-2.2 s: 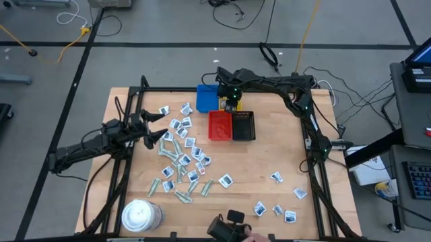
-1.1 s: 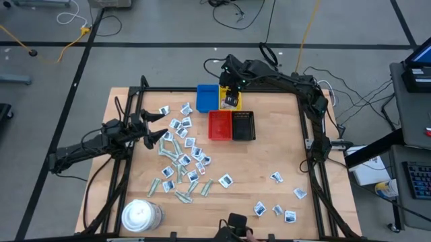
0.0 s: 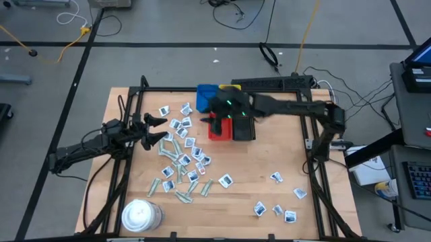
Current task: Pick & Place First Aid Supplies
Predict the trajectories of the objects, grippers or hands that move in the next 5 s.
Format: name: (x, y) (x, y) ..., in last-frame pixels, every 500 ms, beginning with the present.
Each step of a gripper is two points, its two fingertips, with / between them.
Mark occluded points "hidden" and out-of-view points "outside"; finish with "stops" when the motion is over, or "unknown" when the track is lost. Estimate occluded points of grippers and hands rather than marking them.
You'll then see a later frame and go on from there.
blue and white wipe packet: (277, 177) (277, 177) (277, 177) (277, 177) (277, 177) (276, 177) (269, 174) (251, 164) (235, 152) (227, 142) (223, 140)
robot's left gripper: (168, 120)/(168, 133) (168, 121)/(168, 133) (168, 121)/(168, 133) (168, 121)/(168, 133) (168, 121)/(168, 133) (168, 121)/(168, 133) (168, 121)/(168, 133) (168, 121)/(168, 133) (168, 120)/(168, 132) (166, 112)/(166, 127) (185, 102)/(183, 120)
robot's right gripper: (202, 119)/(203, 112) (231, 138)/(233, 131) (270, 157)/(271, 150) (279, 170)/(280, 164) (278, 180)/(278, 174) (278, 182)/(277, 176) (273, 177)/(273, 176) (248, 170)/(248, 170) (237, 153)/(237, 153) (225, 144)/(225, 144) (227, 139)/(227, 139)

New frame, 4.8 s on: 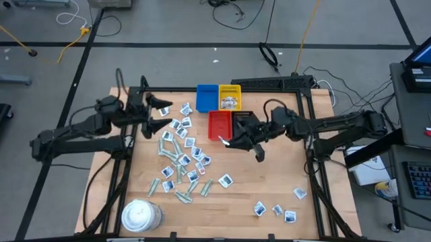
blue and white wipe packet: (224, 141) (222, 139) (220, 138) (218, 136) (217, 133) (211, 129) hidden hidden hidden hidden hidden
robot's left gripper: (175, 103)/(174, 119) (200, 107)/(194, 127) (222, 121)/(212, 142) (222, 133)/(217, 144) (220, 135)/(220, 135) (210, 129)/(210, 129) (198, 127)/(198, 127) (198, 111)/(198, 111) (199, 99)/(199, 99) (203, 100)/(203, 100) (206, 93)/(209, 101)
robot's right gripper: (226, 143)/(226, 143) (226, 135)/(226, 135) (222, 138)/(222, 138) (221, 138)/(221, 138) (220, 134)/(219, 133) (228, 129)/(226, 122) (238, 122)/(235, 115) stops

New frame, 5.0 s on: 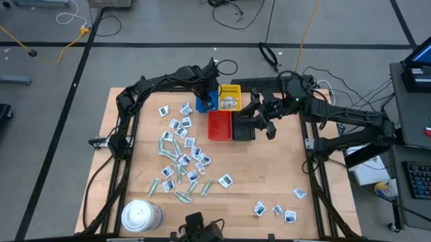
robot's left gripper: (206, 93)/(209, 101) (199, 104)/(201, 113) (197, 127)/(198, 135) (197, 147)/(197, 156) (197, 155)/(197, 162) (198, 155)/(199, 163) (223, 154)/(223, 162) (218, 153)/(216, 161) (215, 153)/(213, 161) (215, 153)/(213, 162) (215, 156)/(212, 165)
robot's right gripper: (239, 120)/(236, 113) (239, 121)/(236, 114) (238, 128)/(235, 121) (245, 151)/(241, 144) (264, 185)/(262, 182) (288, 210)/(287, 206) (284, 196)/(284, 192) (285, 200)/(285, 195) (282, 206)/(283, 199) (277, 214)/(280, 210) (277, 213)/(279, 210)

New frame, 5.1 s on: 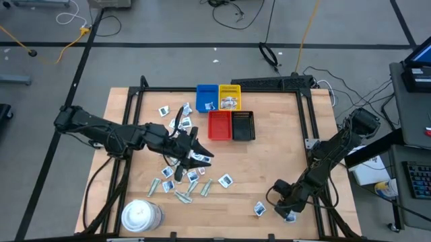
crumpled blue and white wipe packet: (277, 210) (277, 210) (277, 210) (278, 209) hidden hidden (277, 209) hidden hidden (256, 165) (245, 165)
robot's right gripper: (278, 213)/(281, 209) (279, 216)/(282, 213) (279, 218)/(281, 214) (280, 217)/(282, 214) (274, 214)/(275, 211) (280, 218)/(284, 211) (277, 212)/(282, 205) (275, 212)/(280, 206) (278, 208)/(278, 208) (258, 172)/(258, 172) (242, 159)/(242, 159)

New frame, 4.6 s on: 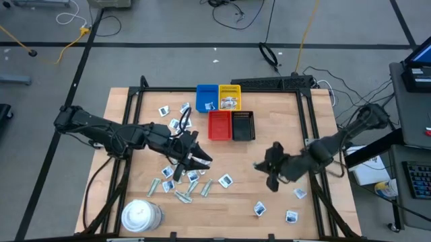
crumpled blue and white wipe packet: (256, 165) (243, 165) (230, 165) (224, 165) (224, 163) (222, 161) (218, 157) (202, 145) hidden hidden hidden
robot's left gripper: (213, 160)/(211, 168) (215, 156)/(212, 164) (215, 154)/(213, 162) (217, 151)/(214, 158) (227, 154)/(224, 162) (223, 162)/(223, 162) (216, 154)/(216, 154) (203, 143)/(203, 143) (205, 125)/(205, 125) (205, 96)/(205, 96) (203, 96)/(203, 96)
robot's right gripper: (255, 167)/(255, 167) (239, 159)/(239, 159) (230, 164)/(230, 164) (226, 163)/(226, 163) (226, 161)/(226, 161) (226, 161)/(226, 161) (238, 161)/(234, 155) (249, 157)/(244, 151) (248, 157)/(244, 151) (248, 156)/(244, 150) (246, 153)/(243, 147)

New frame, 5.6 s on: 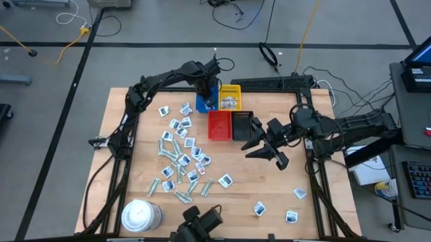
pale printed wipe packet: (300, 193) (300, 193) (300, 193) (300, 193) (300, 193) (300, 193) (300, 193) hidden hidden hidden (261, 176)
robot's left gripper: (206, 96)/(208, 99) (203, 105)/(206, 111) (205, 140)/(205, 145) (204, 148)/(206, 154) (204, 152)/(205, 159) stops
robot's right gripper: (246, 153)/(243, 147) (246, 154)/(242, 148) (252, 167)/(248, 163) (275, 194)/(272, 190) (300, 214)/(300, 211) (300, 198)/(300, 192) (297, 193)/(299, 188) (294, 194)/(297, 190) (295, 195)/(295, 195) (275, 185)/(275, 185) (259, 174)/(259, 174)

